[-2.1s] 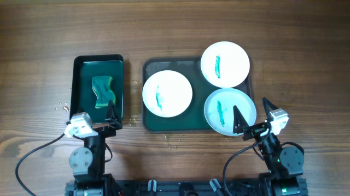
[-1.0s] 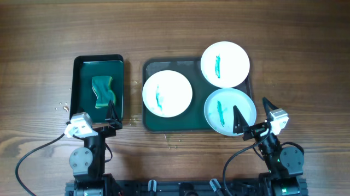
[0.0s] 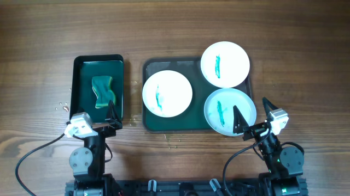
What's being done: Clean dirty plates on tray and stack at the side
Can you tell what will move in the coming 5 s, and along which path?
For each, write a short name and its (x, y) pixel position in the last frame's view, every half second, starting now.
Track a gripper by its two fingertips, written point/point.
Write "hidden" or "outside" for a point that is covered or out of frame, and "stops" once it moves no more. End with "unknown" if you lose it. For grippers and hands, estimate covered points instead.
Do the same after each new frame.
robot's left gripper: (82, 108)/(109, 102) (82, 108)/(109, 102) (82, 108)/(109, 102) (83, 107)/(109, 102) (85, 107)/(111, 102) (75, 95)/(104, 84) (82, 87)/(109, 76) (84, 89)/(110, 79) (78, 89)/(104, 79) (83, 91)/(103, 84) (82, 89)/(102, 83)
robot's right gripper: (235, 106)/(262, 98) (235, 106)/(262, 98) (235, 106)/(262, 98) (235, 106)/(262, 99) (226, 108)/(250, 99) (222, 85)/(247, 82) (204, 77)/(218, 78) (187, 87)/(195, 88) (181, 91)/(183, 91) (185, 92)/(185, 92) (197, 91)/(197, 92)

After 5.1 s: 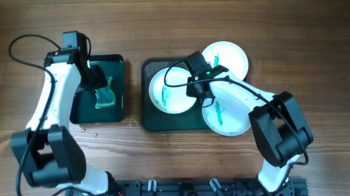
green and yellow sponge: (103, 91) (104, 91) (105, 86) (113, 78) (128, 77) (144, 77) (154, 82) (163, 91) (168, 92) (160, 89) (163, 90)
white plate with green smear: (173, 90) (173, 90) (171, 90) (170, 90) (168, 90) (167, 89) (166, 89) (166, 90) (163, 89) (158, 86) (159, 87)
pale blue plate with green smear: (228, 112) (228, 112) (228, 112) (228, 112) (228, 112) (228, 112) (228, 112) (228, 112) (224, 111) (219, 110) (219, 110)
white plate with green smear: (224, 64) (224, 64) (224, 64) (224, 64) (224, 64) (224, 64) (224, 64) (224, 64) (220, 64) (215, 63) (215, 63)
large dark tray: (196, 94) (196, 94) (196, 94) (196, 94) (196, 94) (196, 94) (196, 94) (196, 94) (192, 93) (186, 91) (186, 91)
robot's left gripper: (82, 90)/(101, 84) (100, 94)/(111, 91) (105, 93)/(105, 93) (117, 79)/(117, 79) (131, 76)/(131, 76) (141, 75)/(142, 75) (159, 84)/(159, 84) (158, 92)/(158, 92) (171, 93)/(171, 93) (157, 88)/(157, 88) (162, 90)/(162, 90)
robot's right gripper: (197, 91)/(197, 91) (196, 91)/(196, 91) (195, 92)/(196, 92) (189, 95)/(194, 96) (187, 95)/(195, 96) (186, 95)/(193, 96) (190, 96)/(190, 96) (190, 96)/(190, 96) (191, 96)/(191, 96) (192, 96)/(192, 96) (184, 87)/(189, 88)

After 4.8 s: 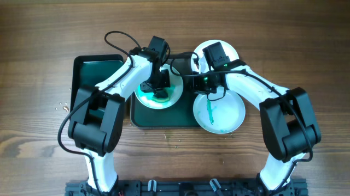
green and yellow sponge: (161, 90) (165, 91) (164, 92) (158, 88) (164, 86) (174, 85) (159, 84) (180, 96) (171, 93) (162, 90) (186, 101)
white plate with green smear: (159, 87) (161, 88) (162, 89) (168, 89) (171, 90) (173, 91) (172, 91) (173, 93) (172, 94) (172, 95) (173, 96)
robot's left gripper: (161, 90)/(161, 90) (165, 91)/(165, 91) (165, 92)/(165, 92) (157, 88)/(157, 88) (164, 88)/(164, 88) (175, 86)/(175, 86) (157, 85)/(157, 85) (180, 97)/(180, 97) (177, 84)/(177, 84) (155, 88)/(155, 88) (189, 102)/(189, 102)
robot's right gripper: (185, 89)/(190, 89) (183, 88)/(187, 89) (184, 89)/(184, 89) (192, 94)/(193, 94) stops

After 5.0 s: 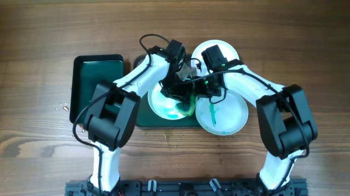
green and yellow sponge: (186, 101) (182, 90) (165, 86) (152, 78) (148, 74) stops
white plate with green smear: (173, 96) (173, 92) (172, 92) (172, 94) (172, 96) (186, 84) (194, 69) (203, 53) (195, 60) (227, 68) (267, 77)
robot's left gripper: (189, 102)/(189, 102) (183, 90)/(183, 90) (158, 84)/(158, 84) (150, 75)/(150, 75) (146, 73)/(146, 73) stops
robot's right gripper: (194, 95)/(195, 95) (195, 94)/(195, 94) (194, 94)/(195, 94) (194, 95)/(195, 95) (195, 93)/(195, 93) (212, 78)/(213, 78) (221, 71)/(221, 71) (225, 62)/(225, 62) (218, 65)/(218, 65) (245, 72)/(245, 72) (291, 92)/(291, 92)

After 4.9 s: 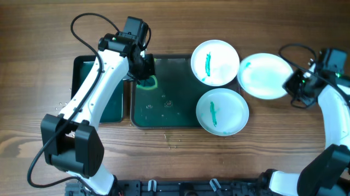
green and yellow sponge: (148, 76) (148, 76) (148, 76) (148, 76) (148, 76) (148, 76) (148, 76) (148, 76) (148, 76) (148, 76) (154, 85)
white plate with green smear: (265, 76) (272, 82) (270, 83) stops
pale blue plate with green smear: (222, 112) (222, 112) (222, 112) (222, 112) (222, 112) (221, 112) (211, 108) (183, 98) (177, 98) (172, 98) (170, 99)
robot's right gripper: (288, 87)/(288, 87) (292, 94)/(293, 95) (277, 99)/(282, 105) (256, 109)/(262, 113) (244, 111)/(250, 113) (244, 116)/(246, 117) (235, 112)/(235, 112) (204, 103)/(204, 103) (194, 104)/(201, 106) (191, 96)/(196, 96) (192, 97)/(192, 97)

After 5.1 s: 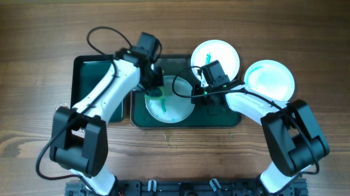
green and yellow sponge: (156, 87) (160, 97) (167, 104) (162, 101) (170, 103) (164, 104) (168, 101) (168, 102) (170, 100) (164, 102) (176, 108)
robot's left gripper: (153, 85)/(154, 85) (159, 99)/(159, 99) (172, 106)/(172, 106) (153, 99)/(153, 99) (175, 102)/(175, 102) (156, 95)/(156, 95) (174, 103)/(174, 103) (161, 100)/(161, 100) (182, 102)/(182, 102) (155, 102)/(155, 102) (177, 109)/(177, 109)

